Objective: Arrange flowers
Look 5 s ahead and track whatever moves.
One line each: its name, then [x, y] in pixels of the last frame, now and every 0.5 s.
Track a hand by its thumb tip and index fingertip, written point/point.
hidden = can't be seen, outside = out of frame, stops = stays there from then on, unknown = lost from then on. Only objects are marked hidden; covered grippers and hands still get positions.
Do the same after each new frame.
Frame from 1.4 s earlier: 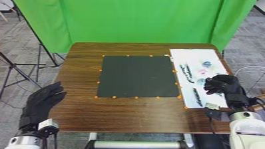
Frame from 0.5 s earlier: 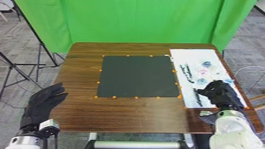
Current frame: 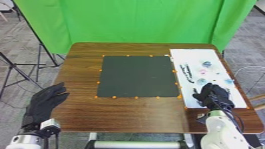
left black-gloved robot hand: [69, 94]/[63, 83] [69, 93]/[64, 82] [69, 92]/[64, 82] [69, 92]/[64, 81] [69, 92]/[64, 82] [69, 93]/[63, 82] [68, 93]/[62, 82] [64, 91]/[59, 80] [61, 89]/[56, 78] [61, 86]/[56, 74] [71, 80]/[67, 68]
right black-gloved robot hand: [193, 95]/[202, 91] [193, 97]/[201, 91] [192, 99]/[201, 92] [192, 100]/[200, 92] [194, 100]/[200, 93] [195, 100]/[200, 93] [191, 98]/[194, 92] [163, 91]/[165, 84] [134, 83]/[135, 75] [112, 79]/[112, 70] [112, 85]/[112, 77]

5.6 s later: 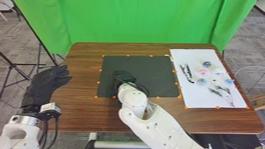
branching green sprig with thin stems: [222, 95] [222, 95] [222, 95] [222, 95] [222, 95] [222, 95] [222, 95] [222, 95] [224, 93] [221, 88] [187, 71]
left black-gloved robot hand: [72, 77]/[67, 66] [66, 82]/[60, 70] [62, 86]/[57, 74] [63, 89]/[58, 78] [65, 91]/[60, 79] [65, 91]/[61, 79] [65, 90]/[61, 79] [65, 89]/[59, 78] stops
right black-gloved robot hand: [115, 88]/[115, 79] [109, 79]/[113, 69] [125, 76]/[133, 66] [182, 85]/[192, 78] [219, 90]/[231, 85] [226, 92]/[239, 86] [225, 97]/[237, 91] [223, 100]/[233, 94] [223, 99]/[230, 94] [220, 93]/[226, 89] [187, 76]/[191, 72]

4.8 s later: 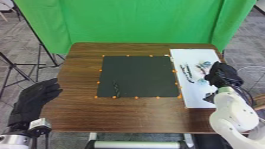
branching green sprig with thin stems: [206, 72] [148, 70] [137, 81] [133, 84] [130, 85] [128, 86] stops
left black-gloved robot hand: [62, 90]/[57, 79] [65, 89]/[61, 78] [66, 87]/[61, 76] [66, 87]/[62, 75] [67, 87]/[62, 75] [67, 87]/[63, 75] [67, 88]/[63, 76] [67, 89]/[63, 77] [67, 89]/[63, 78] [68, 88]/[63, 77] [68, 87]/[63, 76]
right black-gloved robot hand: [205, 78]/[210, 74] [149, 73]/[151, 68] [137, 84]/[139, 78] [133, 87]/[134, 81] [131, 88]/[132, 81] [129, 89]/[130, 82] [145, 84]/[148, 77] [161, 79]/[166, 72] [178, 73]/[184, 67] [180, 75]/[186, 69] [182, 77]/[187, 71]

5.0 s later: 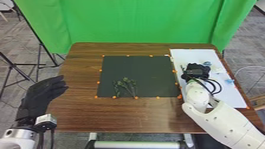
forked dark green sprig: [187, 74] [188, 74] [187, 73] [178, 72] [168, 72] [158, 72] [158, 77] [158, 82] [157, 86] stops
right black-gloved robot hand: [182, 77]/[187, 71] [184, 78]/[186, 73] [181, 76]/[184, 70] [172, 75]/[174, 69] [162, 74]/[165, 68] [153, 74]/[155, 67] [153, 79]/[155, 72] [153, 84]/[154, 77] [152, 88]/[154, 79] [171, 80]/[174, 71] [187, 79]/[192, 70]

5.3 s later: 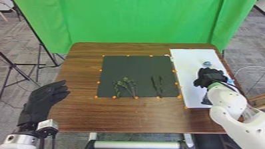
round light blue flower: hidden hidden hidden hidden hidden hidden hidden hidden [103, 79] [108, 84] [108, 84]
left black-gloved robot hand: [70, 92]/[65, 81] [70, 91]/[66, 80] [70, 91]/[66, 80] [70, 91]/[65, 80] [70, 91]/[66, 80] [68, 91]/[64, 80] [67, 91]/[63, 80] [66, 91]/[61, 80] [67, 89]/[62, 78] [69, 84]/[64, 73] [71, 82]/[66, 71]
right black-gloved robot hand: [194, 84]/[199, 75] [196, 87]/[201, 79] [196, 87]/[201, 79] [196, 88]/[200, 80] [197, 87]/[199, 80] [188, 79]/[190, 71] [157, 79]/[158, 70] [121, 80]/[120, 71] [101, 83]/[100, 74] [106, 87]/[105, 78] [106, 87]/[105, 78]

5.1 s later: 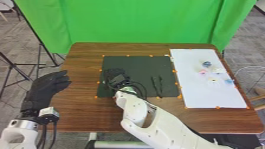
left black-gloved robot hand: [71, 82]/[67, 71] [70, 82]/[66, 71] [69, 83]/[65, 72] [67, 89]/[63, 78] [65, 97]/[61, 86] [67, 98]/[63, 86] [68, 97]/[64, 86] [69, 95]/[65, 84] [69, 95]/[65, 84] [68, 95]/[64, 84] [66, 95]/[61, 84]
right black-gloved robot hand: [105, 87]/[105, 77] [104, 87]/[104, 76] [104, 87]/[104, 76] [130, 77]/[132, 67] [163, 65]/[168, 55] [199, 73]/[205, 65] [210, 81]/[216, 74] [207, 83]/[213, 76] [207, 81]/[211, 75] [197, 76]/[199, 69] [172, 68]/[173, 60]

